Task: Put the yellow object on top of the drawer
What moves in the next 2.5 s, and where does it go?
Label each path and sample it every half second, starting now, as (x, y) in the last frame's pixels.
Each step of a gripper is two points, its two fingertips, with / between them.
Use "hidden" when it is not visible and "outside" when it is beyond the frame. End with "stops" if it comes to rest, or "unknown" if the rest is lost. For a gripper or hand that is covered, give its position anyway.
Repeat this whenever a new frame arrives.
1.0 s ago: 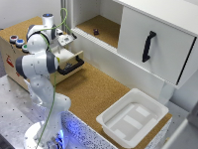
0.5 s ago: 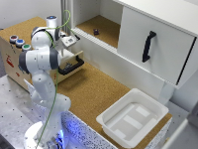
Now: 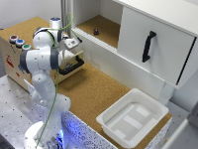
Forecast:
small yellow object: hidden hidden (53, 48) (48, 41) hidden hidden
gripper: (64, 53)/(56, 58) (60, 54)/(56, 56) (56, 45)/(53, 47) (49, 37)/(46, 39) (42, 35)/(39, 37) (39, 35)/(36, 37)

